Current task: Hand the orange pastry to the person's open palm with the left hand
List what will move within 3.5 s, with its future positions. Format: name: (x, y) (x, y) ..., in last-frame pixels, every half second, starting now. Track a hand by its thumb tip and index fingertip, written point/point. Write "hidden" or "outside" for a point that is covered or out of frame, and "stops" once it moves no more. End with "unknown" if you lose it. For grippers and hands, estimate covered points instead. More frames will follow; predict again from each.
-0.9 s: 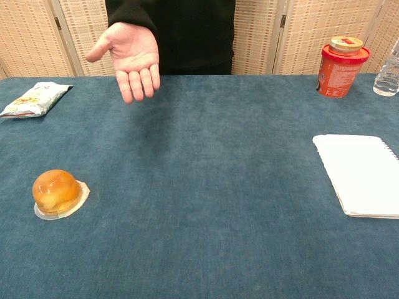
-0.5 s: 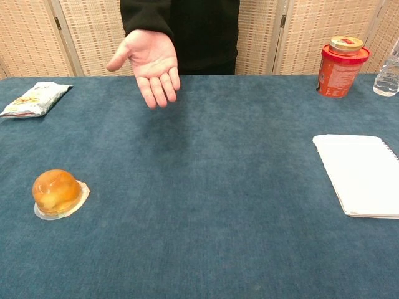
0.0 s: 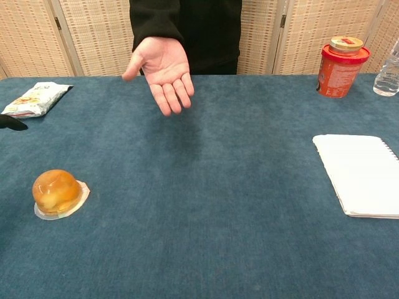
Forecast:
orange jelly cup: (59, 194) (59, 194) (56, 197) (57, 195) (32, 136) (112, 66) (143, 75) (157, 85)
left robot hand: (0, 187)/(27, 128) (32, 204)/(69, 153) (42, 213)/(70, 171) (51, 214)/(73, 176) (26, 158)/(50, 115) (105, 85)/(129, 49) (139, 90)/(156, 59) (147, 93)/(176, 39)
human hand on the right: (123, 78)/(168, 115) (126, 86)/(170, 120) (130, 87)/(171, 118) (142, 92)/(170, 118) (130, 97)/(156, 125) (118, 98)/(145, 125) (122, 98)/(143, 106) (128, 100)/(148, 116)

